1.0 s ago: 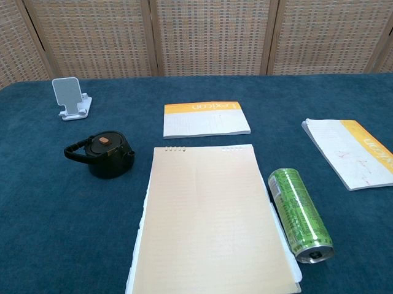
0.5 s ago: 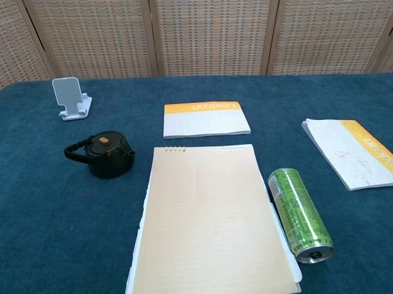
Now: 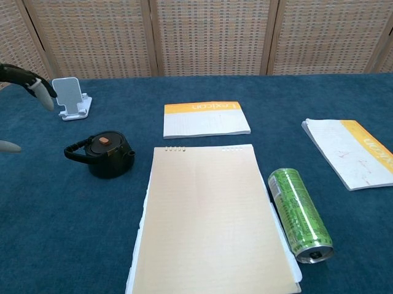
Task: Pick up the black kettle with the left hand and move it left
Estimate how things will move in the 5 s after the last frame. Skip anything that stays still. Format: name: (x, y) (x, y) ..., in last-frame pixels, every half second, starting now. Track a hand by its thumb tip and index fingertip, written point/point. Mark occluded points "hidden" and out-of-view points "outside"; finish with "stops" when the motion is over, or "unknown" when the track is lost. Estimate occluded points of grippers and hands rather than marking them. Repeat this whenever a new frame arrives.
black kettle: (104, 155) (104, 155) (104, 155) (104, 155) (104, 155) (104, 155) (103, 155) (97, 162) (65, 173) (44, 164) (36, 161)
left robot hand: (21, 149)/(52, 110) (54, 167)/(82, 132) (66, 177)/(90, 146) (70, 185)/(92, 157) (71, 195)/(92, 165) (72, 202)/(92, 174) (74, 204)/(86, 180) (67, 198)/(45, 165) (53, 183)/(19, 145) (50, 154)/(6, 127) (41, 123)/(0, 124)

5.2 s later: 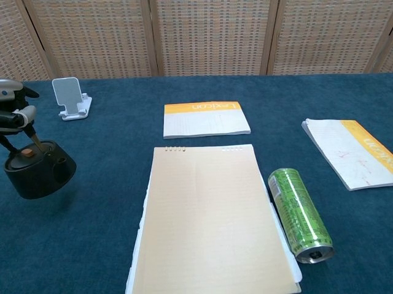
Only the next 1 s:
black kettle: (37, 162) (30, 158) (24, 164)

